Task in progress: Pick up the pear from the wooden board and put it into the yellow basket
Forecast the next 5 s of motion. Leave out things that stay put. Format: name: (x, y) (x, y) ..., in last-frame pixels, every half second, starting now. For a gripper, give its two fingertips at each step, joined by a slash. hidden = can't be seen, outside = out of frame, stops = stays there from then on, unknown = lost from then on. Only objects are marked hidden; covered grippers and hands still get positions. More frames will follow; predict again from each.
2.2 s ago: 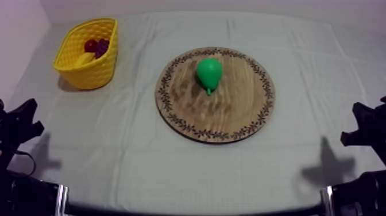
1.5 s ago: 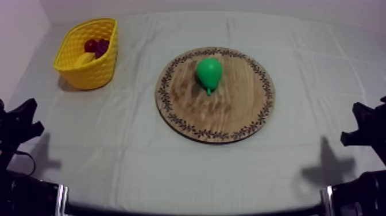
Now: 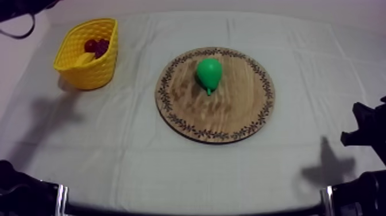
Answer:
green pear: (209, 74) (209, 74) (209, 74) (209, 74) (209, 74) (209, 74) (209, 74) (209, 74) (209, 74) (207, 72) (192, 59)
robot's left gripper: outside outside outside (187, 0)/(189, 0) (164, 20)/(212, 14) (164, 34)/(210, 30) (175, 55)/(218, 53) (188, 71)/(226, 70) (190, 74)/(226, 74) (195, 76)/(221, 77) (186, 59)/(212, 59)

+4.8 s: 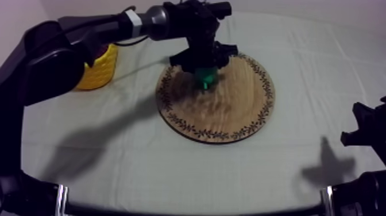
green pear: (206, 71) (173, 43) (106, 37) (92, 19) (84, 23) (84, 43) (86, 54) (88, 60) (89, 65) stops
robot's left gripper: (192, 70)/(218, 70) (161, 45)/(190, 45) (100, 40)/(129, 40) (80, 17)/(106, 12) (78, 30)/(101, 26) (77, 40)/(99, 36) (68, 35)/(101, 25) (65, 23)/(83, 16) (42, 11)/(51, 6) (14, 20)/(14, 20) (14, 73)/(14, 73)

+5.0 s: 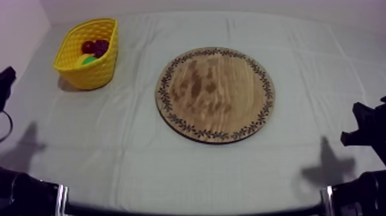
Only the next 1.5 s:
robot's left gripper: (14, 73)/(14, 73) (28, 97)/(28, 97) (31, 100)/(31, 100) (35, 105)/(35, 105)

